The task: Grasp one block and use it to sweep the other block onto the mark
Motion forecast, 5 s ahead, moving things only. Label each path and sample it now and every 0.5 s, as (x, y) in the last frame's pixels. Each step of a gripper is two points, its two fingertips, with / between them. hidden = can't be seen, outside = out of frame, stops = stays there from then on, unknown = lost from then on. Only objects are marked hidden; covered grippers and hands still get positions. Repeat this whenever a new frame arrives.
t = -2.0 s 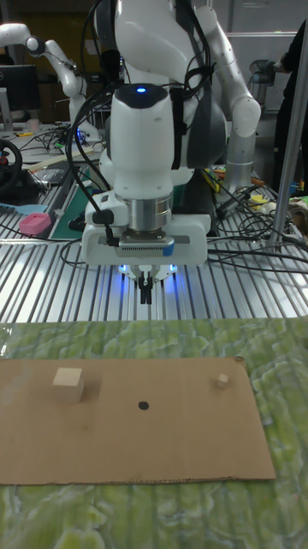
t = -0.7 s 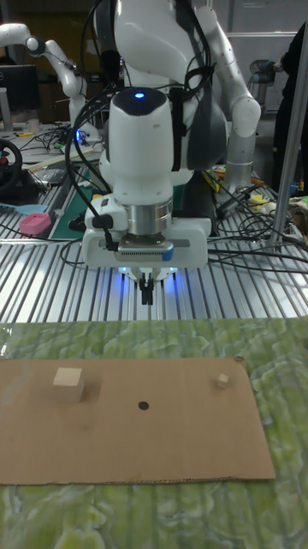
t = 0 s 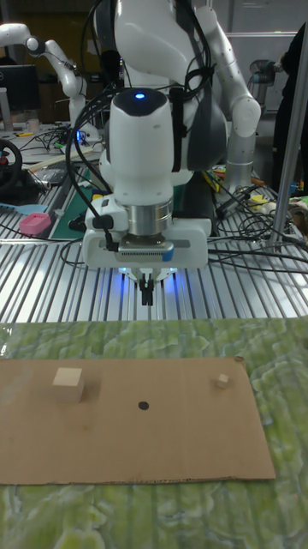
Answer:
robot gripper: (144, 305)/(151, 305) (146, 308)/(152, 308) (158, 310)/(164, 310) (162, 312)/(168, 312) (166, 314)/(171, 315) (168, 316)/(174, 316) (168, 316)/(173, 317) (167, 316)/(172, 317) (163, 317)/(169, 317) (158, 318)/(163, 318) (154, 318)/(160, 319)

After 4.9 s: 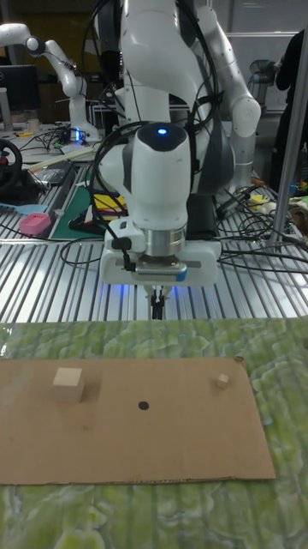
robot gripper: (154, 318)/(160, 319) (154, 319)/(159, 319) (135, 324)/(148, 325) (112, 330)/(135, 331) (89, 336)/(121, 338) (66, 342)/(108, 344) (51, 347)/(101, 350) (72, 351)/(121, 354) (75, 355)/(123, 357) (65, 356)/(113, 357) (57, 356)/(104, 358)

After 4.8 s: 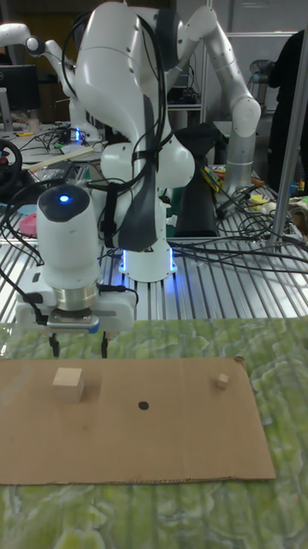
robot gripper: (56, 356)/(104, 357) (57, 356)/(104, 359) (54, 361)/(101, 365) (48, 372)/(95, 376) (45, 380)/(91, 384) (44, 384)/(90, 387) (45, 385)/(90, 388) (46, 385)/(91, 388) (49, 386)/(88, 388) (52, 386)/(85, 388) (58, 383)/(88, 385)

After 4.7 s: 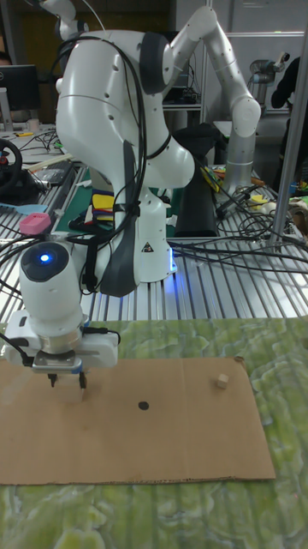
large wooden block: (69, 385) (76, 380) (84, 375) (98, 366) (114, 357) (129, 352) (144, 346) (156, 341) (182, 332) (209, 322) (215, 323)
robot gripper: (53, 386)/(83, 388) (61, 381)/(91, 383) (68, 375)/(98, 377) (83, 365)/(113, 369) (98, 355)/(128, 360) (114, 349)/(143, 355) (129, 343)/(158, 350) (142, 338)/(170, 346) (169, 330)/(196, 336) (195, 321)/(222, 326) (202, 321)/(228, 327)

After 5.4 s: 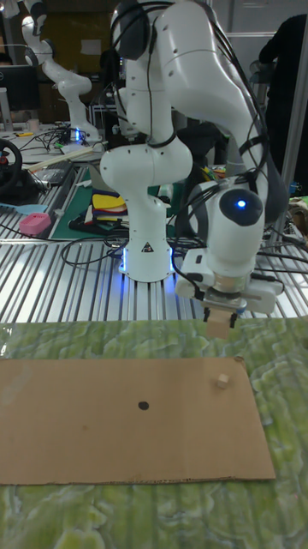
large wooden block: (219, 323) (236, 332) (242, 339) (241, 349) (239, 358) (238, 364) (237, 369) (234, 371) (229, 371) (224, 371) (221, 370)
small wooden block: (223, 381) (223, 381) (223, 381) (223, 381) (223, 381) (223, 381) (222, 382) (221, 382) (217, 384) (213, 385) (212, 385)
robot gripper: (205, 321)/(232, 328) (222, 330)/(249, 337) (229, 337)/(256, 345) (228, 344)/(254, 353) (227, 352)/(252, 362) (226, 356)/(251, 368) (224, 359)/(248, 374) (222, 360)/(245, 376) (218, 360)/(239, 377) (214, 359)/(233, 378) (212, 359)/(231, 377)

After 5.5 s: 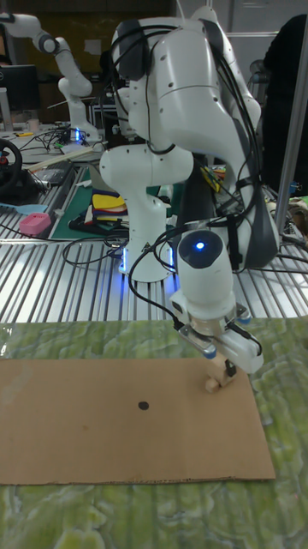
large wooden block: (221, 369) (215, 378) (207, 390) (209, 391) (211, 391) (212, 392) (213, 392) (213, 392) (214, 393) (216, 401) (219, 409)
small wooden block: (212, 385) (204, 393) (194, 402) (192, 403) (191, 404) stops
robot gripper: (211, 358)/(232, 375) (205, 367)/(226, 385) (198, 379)/(218, 398) (202, 379)/(217, 400) (207, 379)/(217, 402) (210, 379)/(216, 403) (211, 379)/(216, 403) (212, 378)/(216, 403) (213, 380)/(217, 404) (216, 387)/(218, 412) (218, 394)/(220, 420)

